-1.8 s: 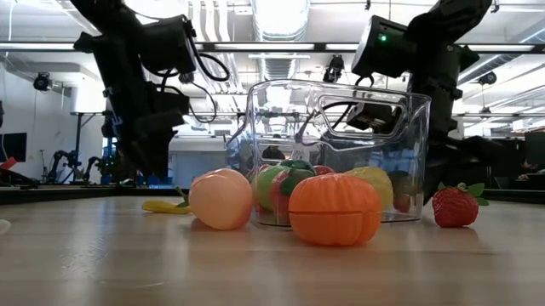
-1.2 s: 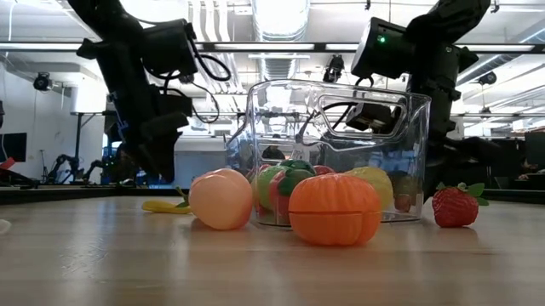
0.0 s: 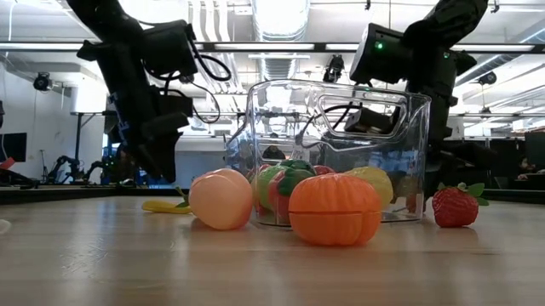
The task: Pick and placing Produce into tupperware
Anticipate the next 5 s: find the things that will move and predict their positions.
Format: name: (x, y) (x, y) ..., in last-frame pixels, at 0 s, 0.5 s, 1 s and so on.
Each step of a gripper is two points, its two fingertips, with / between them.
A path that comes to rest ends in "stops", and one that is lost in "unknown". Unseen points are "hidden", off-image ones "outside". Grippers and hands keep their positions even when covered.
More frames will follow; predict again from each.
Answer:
clear plastic container: (334, 153) (334, 153) (344, 154) (350, 154) stops
yellow toy lemon: (366, 190) (366, 190) (377, 190) (381, 190) stops
robot's left gripper: (158, 178)/(171, 180) (160, 181)/(172, 181) (206, 161)/(226, 146) (212, 158)/(232, 139) (204, 164)/(225, 145) stops
robot's right gripper: (394, 203)/(415, 209) (396, 201)/(408, 206) (374, 171)/(374, 173) (394, 159)/(389, 158) (454, 161)/(433, 160) (458, 200)/(424, 191) (430, 204)/(404, 196) (430, 209)/(407, 203) (424, 208)/(410, 204) (434, 204)/(423, 202) (438, 112)/(433, 117)

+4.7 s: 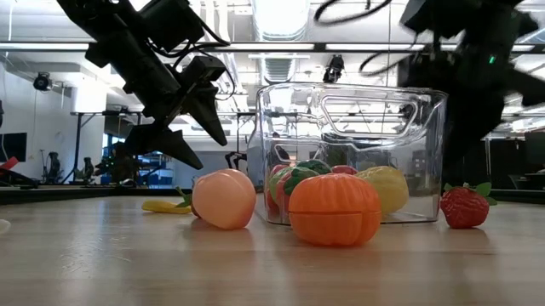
robot's left gripper: (201, 166)/(223, 146) (199, 169)/(220, 149) (192, 176)/(213, 158) (193, 176)/(208, 161) (201, 170)/(204, 166) (221, 159)/(217, 168) (220, 190)/(215, 202) (220, 194)/(218, 202) (225, 195)/(223, 198) (224, 195)/(222, 199) (228, 192)/(225, 197)
robot's right gripper: (440, 171)/(431, 171) (417, 90)/(413, 97) (345, 88)/(348, 98) (403, 97)/(404, 106) (477, 113)/(482, 122) (470, 118)/(479, 125) (469, 120)/(480, 127) (470, 120)/(480, 127) (466, 122)/(478, 128) (469, 129)/(481, 134) (471, 135)/(483, 139)

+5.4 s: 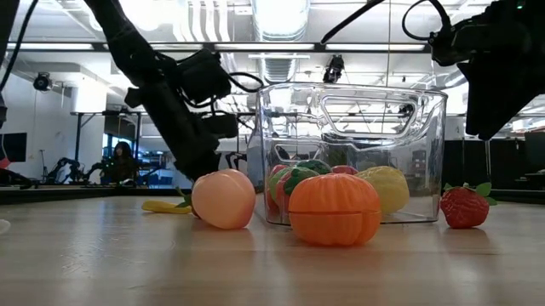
robot's left gripper: (222, 204)/(224, 205) (225, 194)/(226, 195) (216, 197)/(216, 199) (214, 202)/(214, 205) (220, 198)/(220, 199) (222, 119)/(224, 117) (260, 97)/(262, 92) (294, 115)/(305, 98) (278, 92)/(289, 68) (249, 116)/(264, 96) (224, 133)/(230, 121)
robot's right gripper: (471, 135)/(483, 139) (475, 135)/(487, 140) (477, 138)/(488, 142) (473, 138)/(484, 141) (473, 138)/(484, 141) (473, 138)/(484, 141) (460, 132)/(479, 137) (440, 89)/(454, 99) (461, 82)/(468, 90) (496, 95)/(500, 106) outside

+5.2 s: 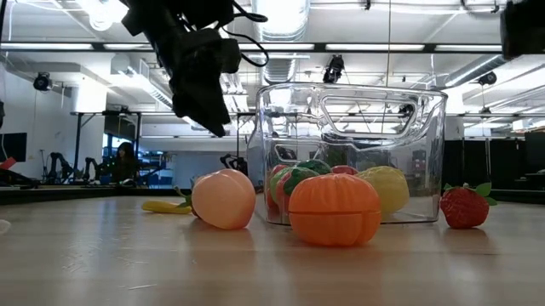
large red toy strawberry: (466, 207) (466, 207) (466, 207) (466, 207) (465, 206) (465, 206) (465, 203) (471, 149) (448, 110) (434, 198) (457, 198)
robot's left gripper: (222, 135)/(226, 124) (217, 139)/(221, 129) (218, 139)/(223, 129) (217, 139)/(221, 130) (217, 139)/(221, 130) (217, 139)/(222, 130) (218, 139)/(221, 130) (218, 139)/(222, 130) (204, 145)/(206, 139) (172, 154)/(171, 152) (168, 153)/(168, 150)
robot's right gripper: outside outside (506, 173)/(484, 169) (472, 200)/(460, 188) (458, 213)/(453, 200) (448, 224)/(448, 215) (456, 227)/(455, 221) (484, 199)/(479, 195) (417, 94)/(422, 102) (373, 91)/(385, 96) (466, 154)/(473, 154)

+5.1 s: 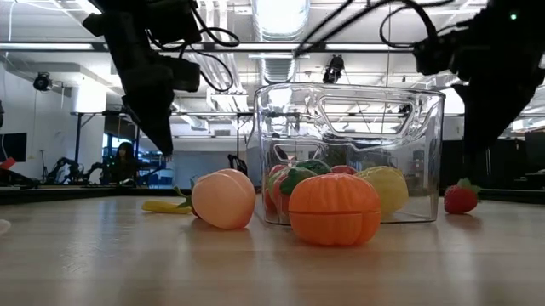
large red toy strawberry: (462, 198) (468, 199) (468, 199) (468, 199) (468, 199) (468, 199) (468, 199) (468, 199) (467, 199) (460, 190) (419, 197)
robot's left gripper: (168, 154)/(169, 151) (172, 155)/(175, 152) (173, 155)/(175, 152) (168, 161)/(169, 158) (163, 166)/(164, 164) stops
robot's right gripper: (467, 157)/(475, 154) (481, 170)/(536, 178) (461, 155)/(478, 164) (477, 173)/(462, 172) (471, 182)/(457, 178) (469, 196)/(457, 190) (466, 206)/(454, 199) (471, 212)/(461, 206) (469, 212)/(462, 207) (466, 209)/(462, 206) (464, 208)/(462, 207)

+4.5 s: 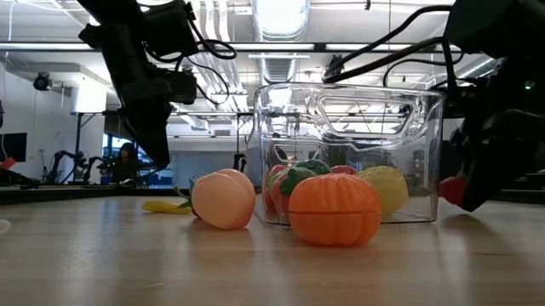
large red toy strawberry: (460, 190) (419, 197) (410, 198) (410, 198) (410, 196) (410, 196) (410, 196) (408, 191) (410, 181) (404, 128) (374, 93)
robot's right gripper: (466, 209)/(462, 206) (464, 208)/(462, 207) (442, 198)/(435, 197) (415, 199)/(411, 196) (407, 214)/(398, 209) (402, 211)/(396, 206) (401, 210)/(397, 207) (400, 205)/(396, 202) (413, 192)/(411, 191) (399, 137)/(399, 143) (361, 88)/(362, 101)

